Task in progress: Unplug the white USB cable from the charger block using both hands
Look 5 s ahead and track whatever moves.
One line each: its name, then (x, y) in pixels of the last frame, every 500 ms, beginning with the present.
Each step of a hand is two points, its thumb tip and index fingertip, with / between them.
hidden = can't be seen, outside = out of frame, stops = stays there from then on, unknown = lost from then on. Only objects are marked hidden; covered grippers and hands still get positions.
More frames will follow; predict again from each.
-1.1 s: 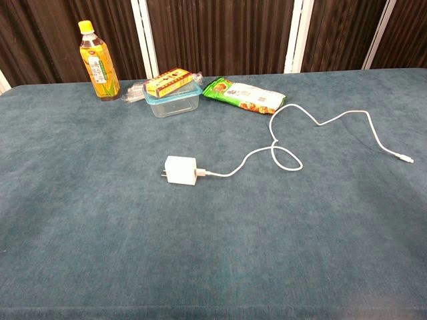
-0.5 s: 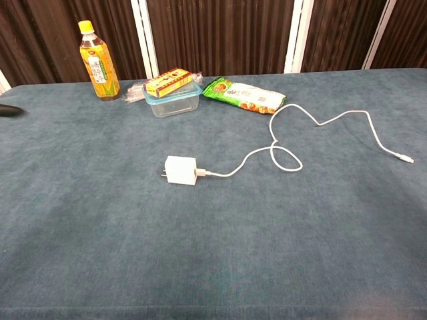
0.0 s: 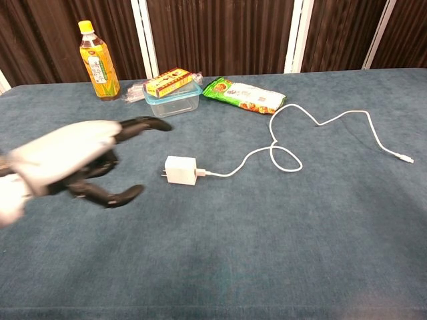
white charger block: (181, 171) (181, 171) (181, 171) (182, 170) (191, 157) (185, 141) (167, 127) (167, 127) (170, 128) stops
left robot hand: (143, 187)/(171, 128) (190, 181)/(208, 137) (185, 181)/(198, 151) (182, 178)/(190, 158) (195, 166)/(199, 143) (189, 151)/(193, 125) (171, 137)/(175, 111) (172, 137)/(177, 109) (175, 139)/(180, 111) stops
right robot hand: outside outside outside outside (414, 103)/(418, 91) (339, 116)/(340, 95) (214, 139)/(211, 102) (189, 131)/(192, 114) (195, 129)/(199, 115) (193, 133)/(198, 119) (191, 133)/(198, 123)

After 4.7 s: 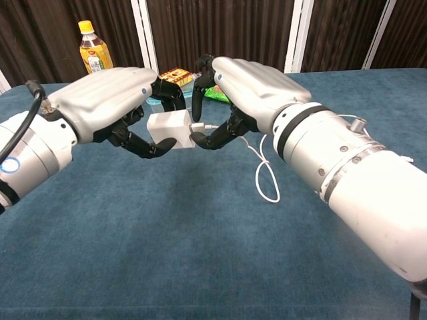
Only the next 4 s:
white charger block: (171, 130) (171, 131) (171, 129) (170, 126) (166, 129) (152, 155) (151, 168) stops
white USB cable: (298, 148) (298, 148) (298, 148) (299, 147) (303, 144) (316, 137) (312, 145) stops
left robot hand: (176, 140)/(182, 113) (177, 141)/(182, 113) (175, 138)/(181, 112) (174, 135)/(180, 110) (169, 138)/(176, 113) (154, 162)/(159, 143) (155, 173)/(171, 142) (122, 143)/(144, 98) outside
right robot hand: (191, 135)/(196, 121) (191, 133)/(199, 125) (193, 131)/(201, 125) (205, 128)/(212, 121) (229, 125)/(236, 119) (296, 130)/(302, 124) (292, 143)/(287, 103) (339, 147)/(318, 82) outside

